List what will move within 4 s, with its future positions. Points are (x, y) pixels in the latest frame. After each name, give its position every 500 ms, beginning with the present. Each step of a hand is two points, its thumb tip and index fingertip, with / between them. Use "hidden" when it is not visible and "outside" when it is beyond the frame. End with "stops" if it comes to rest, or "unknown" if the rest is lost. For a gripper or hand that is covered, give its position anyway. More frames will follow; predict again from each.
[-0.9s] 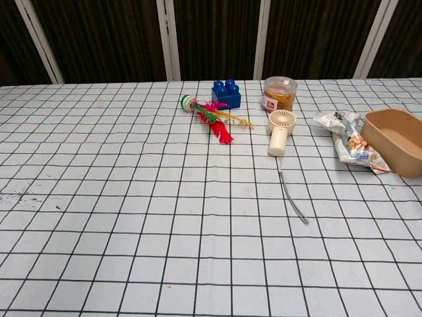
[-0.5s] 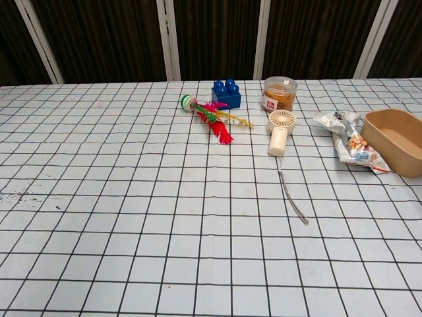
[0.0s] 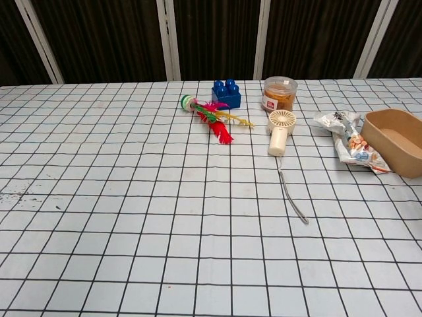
robot hand: outside (320, 136)/(292, 108) (299, 148)/(276, 122) (297, 152)/(276, 128) (302, 149)/(282, 125) (300, 156)/(280, 129) (300, 157)/(280, 129) (306, 143)/(285, 116) (326, 97)/(305, 66)

